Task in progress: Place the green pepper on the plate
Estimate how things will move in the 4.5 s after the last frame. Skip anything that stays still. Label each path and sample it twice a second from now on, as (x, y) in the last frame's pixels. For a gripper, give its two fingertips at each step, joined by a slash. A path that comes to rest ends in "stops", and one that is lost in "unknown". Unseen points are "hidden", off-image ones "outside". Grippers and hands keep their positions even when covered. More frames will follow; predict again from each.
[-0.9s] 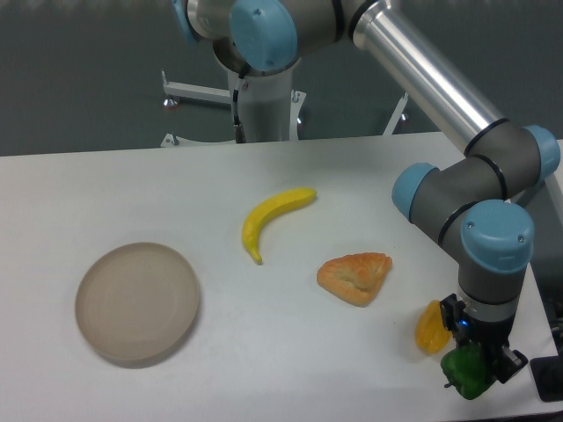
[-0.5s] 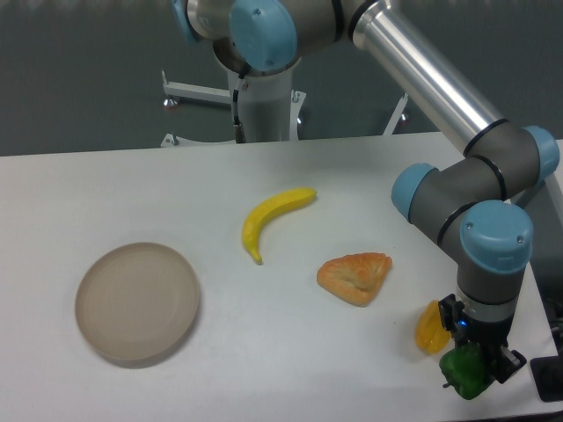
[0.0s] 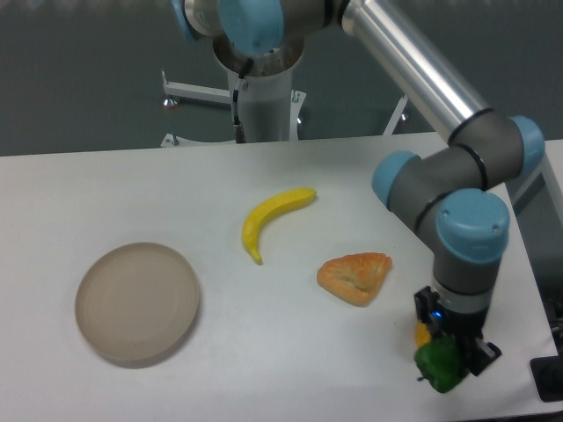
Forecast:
green pepper: (442, 362) (369, 323) (248, 303) (178, 292) (151, 293) (142, 295) stops
gripper: (465, 370)/(446, 352) (381, 325)/(362, 309) (257, 304)/(239, 292) (191, 290)/(173, 280) (163, 291)/(145, 283) (154, 295)/(137, 286) (154, 295)/(136, 286) (156, 296)/(135, 284) (164, 297)/(125, 276) (205, 287)/(163, 265)

